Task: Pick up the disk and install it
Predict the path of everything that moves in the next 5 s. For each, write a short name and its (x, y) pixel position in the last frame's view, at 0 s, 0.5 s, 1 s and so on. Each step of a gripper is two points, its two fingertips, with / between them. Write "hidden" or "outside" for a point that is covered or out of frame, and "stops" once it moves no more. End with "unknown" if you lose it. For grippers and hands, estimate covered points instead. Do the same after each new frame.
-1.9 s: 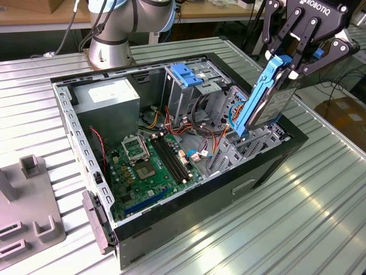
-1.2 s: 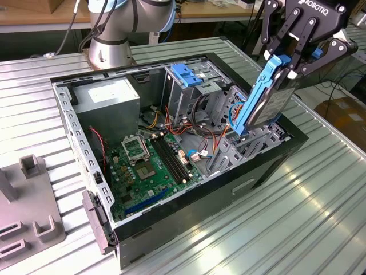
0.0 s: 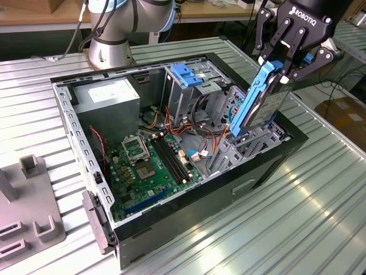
hard disk in blue caddy: (269, 97) (265, 103) (262, 107) (260, 110) (259, 113) (258, 115) (256, 118) (254, 122) (251, 126) (249, 129) (248, 131)
gripper: (262, 80)/(273, 90) (256, 89)/(266, 99) (255, 92)/(264, 102) (253, 95)/(262, 105) (251, 98)/(261, 108) (249, 101)/(259, 110) (248, 104)/(257, 113) (245, 109)/(254, 118) (243, 113)/(251, 122) (241, 116)/(249, 126) (240, 118)/(249, 127)

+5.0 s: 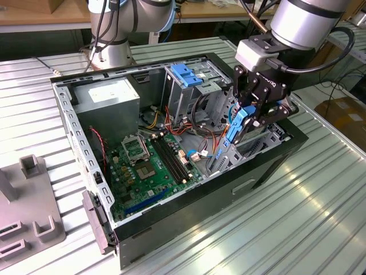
hard disk in blue caddy: (248, 131) (237, 149) stops
gripper: (240, 118)/(249, 127) (240, 118)/(249, 127) (241, 119)/(247, 126) (244, 123)/(244, 123) (244, 123)/(244, 123) (244, 123)/(244, 123) (244, 123)/(244, 123) (250, 121)/(250, 121) (258, 118)/(258, 118) (259, 117)/(259, 117) (262, 116)/(262, 116)

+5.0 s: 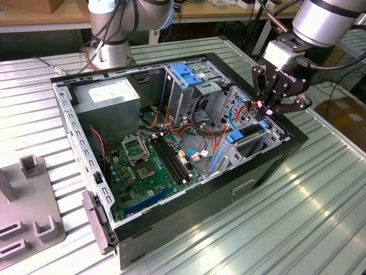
gripper: (262, 116)/(262, 116) (264, 115)/(264, 115) (266, 114)/(266, 114) (266, 111)/(266, 111) (266, 109)/(266, 109) (267, 109)/(267, 109) (268, 109)/(268, 109) (269, 109)/(269, 109) (270, 106)/(270, 106) (271, 104)/(271, 104) (272, 102)/(272, 102)

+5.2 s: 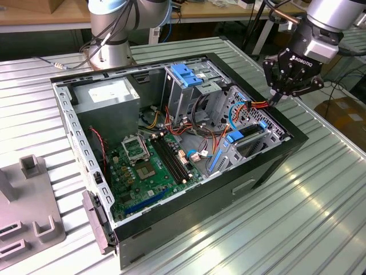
gripper: (272, 102)/(272, 102) (272, 102)/(273, 103) (270, 101)/(273, 102) (268, 100)/(274, 102) stops

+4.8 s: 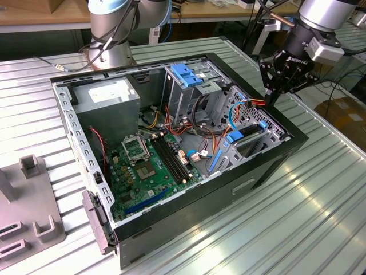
gripper: (267, 100)/(270, 101) (267, 100)/(269, 101) (266, 100)/(269, 101) (266, 101)/(269, 102) (264, 101)/(267, 103) (261, 103)/(264, 104) stops

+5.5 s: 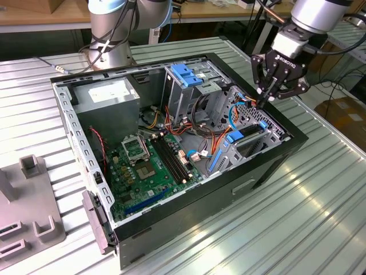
multicoloured power cable: (243, 107) (242, 108) (242, 108) (241, 108) (241, 109) (240, 109) (240, 109) (239, 111) (238, 115) stops
gripper: (260, 102)/(262, 104) (259, 103)/(261, 104) (256, 104)/(258, 106) (256, 105)/(258, 107) (255, 106)/(257, 108) (253, 107)/(256, 108) (253, 107)/(255, 109) (253, 107)/(255, 109) (252, 110)/(254, 112) (252, 116)/(254, 118) (252, 116)/(254, 118)

